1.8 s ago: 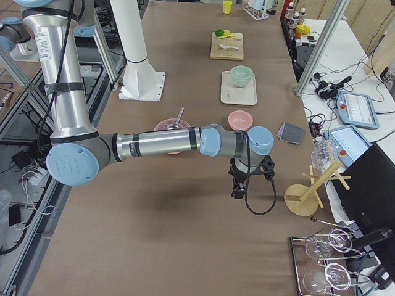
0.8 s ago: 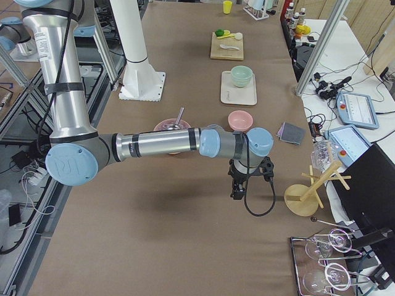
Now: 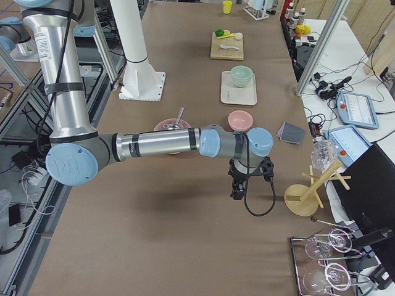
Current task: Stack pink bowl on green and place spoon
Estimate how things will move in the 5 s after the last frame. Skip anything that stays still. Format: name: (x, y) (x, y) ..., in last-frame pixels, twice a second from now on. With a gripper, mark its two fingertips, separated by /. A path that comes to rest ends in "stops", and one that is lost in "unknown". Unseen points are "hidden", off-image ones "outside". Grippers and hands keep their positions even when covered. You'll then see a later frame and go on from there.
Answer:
robot's left gripper: outside outside outside outside outside (241, 2)/(239, 7) (241, 11)/(239, 15) (241, 14)/(239, 18) stops
robot's right gripper: (230, 175)/(233, 196) (230, 175)/(233, 195) (230, 175)/(233, 196) (235, 169)/(238, 189) (245, 158)/(252, 177) (249, 147)/(257, 165) (244, 134)/(250, 151) (242, 123)/(246, 138) (239, 121)/(241, 134) (239, 129)/(239, 133) (245, 119)/(245, 120)

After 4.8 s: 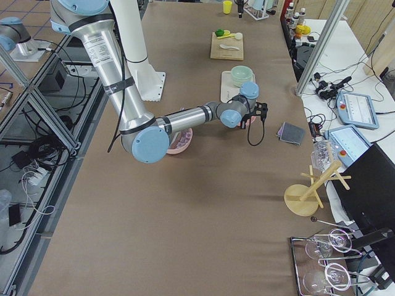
small pink bowl: (243, 118) (247, 108) (251, 97) (254, 87) (252, 80) (249, 74) (247, 71) (246, 69) (245, 69) stops
white spoon: (229, 47) (229, 47) (229, 47) (229, 47) (229, 47) (229, 47) (231, 42) (234, 36) stops
robot's left gripper: (241, 15)/(240, 19) (240, 24)/(239, 29) (236, 39)/(234, 46) (235, 44)/(233, 49) (234, 46)/(233, 50) (233, 47)/(232, 50) (232, 49)/(231, 50) (237, 38)/(237, 39) stops
robot's right gripper: (242, 126)/(242, 126) (248, 112)/(248, 112) (250, 105)/(249, 106) (252, 90)/(251, 90) (248, 80)/(248, 81) (247, 78)/(247, 78) (246, 77)/(246, 78) (244, 76)/(244, 77) (242, 73)/(242, 73) stops

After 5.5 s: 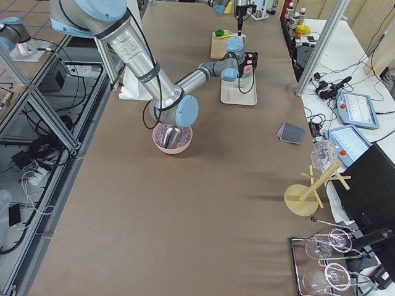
white spoon: (236, 35) (236, 35) (236, 35) (238, 37) (241, 39) (241, 48) (241, 59) hidden hidden hidden hidden
robot's left gripper: (239, 36)/(239, 37) (239, 36)/(239, 36) (239, 36)/(238, 36) (240, 36)/(240, 37) (244, 39)/(244, 40) (246, 52)/(245, 53) (249, 63)/(248, 63) (251, 65)/(251, 65) (253, 65)/(252, 66) (254, 60)/(252, 63) (254, 48)/(253, 52)
robot's right gripper: (242, 74)/(242, 74) (242, 74)/(242, 75) (243, 70)/(242, 76) (245, 65)/(242, 78) (248, 69)/(245, 83) (249, 86)/(248, 100) (249, 89)/(249, 104) (249, 89)/(249, 104) (249, 89)/(249, 104) (251, 88)/(251, 103) (258, 105)/(260, 121)

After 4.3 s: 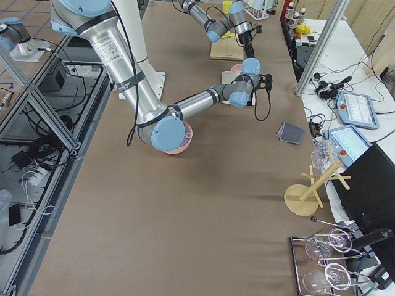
robot's left gripper: (254, 63)/(253, 65) (255, 55)/(253, 58) (253, 38)/(251, 42) (248, 15)/(244, 19) (243, 12)/(240, 16) (242, 5)/(240, 10) outside/(234, 6) outside/(228, 5) stops
robot's right gripper: (249, 88)/(249, 103) (256, 92)/(257, 108) (255, 130)/(258, 147) (244, 177)/(251, 196) (238, 193)/(246, 213) (238, 186)/(245, 205) (226, 174)/(231, 192) (222, 177)/(225, 197) (220, 182)/(222, 202) (222, 185)/(224, 205) (224, 185)/(226, 206)

